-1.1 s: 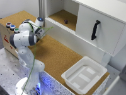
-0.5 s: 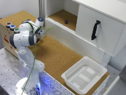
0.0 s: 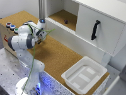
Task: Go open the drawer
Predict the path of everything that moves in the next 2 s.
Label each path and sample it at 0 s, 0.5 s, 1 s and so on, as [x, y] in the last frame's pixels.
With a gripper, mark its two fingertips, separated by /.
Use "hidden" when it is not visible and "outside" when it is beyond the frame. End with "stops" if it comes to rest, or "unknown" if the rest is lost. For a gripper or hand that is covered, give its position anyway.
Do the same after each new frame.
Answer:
wooden drawer with black handle: hidden [29, 37] [31, 39] [32, 40] [34, 42]
gripper: [39, 37]/[38, 36] [42, 39]/[41, 38] [45, 41]/[44, 40] [48, 43]/[47, 41] [49, 44]/[48, 43]

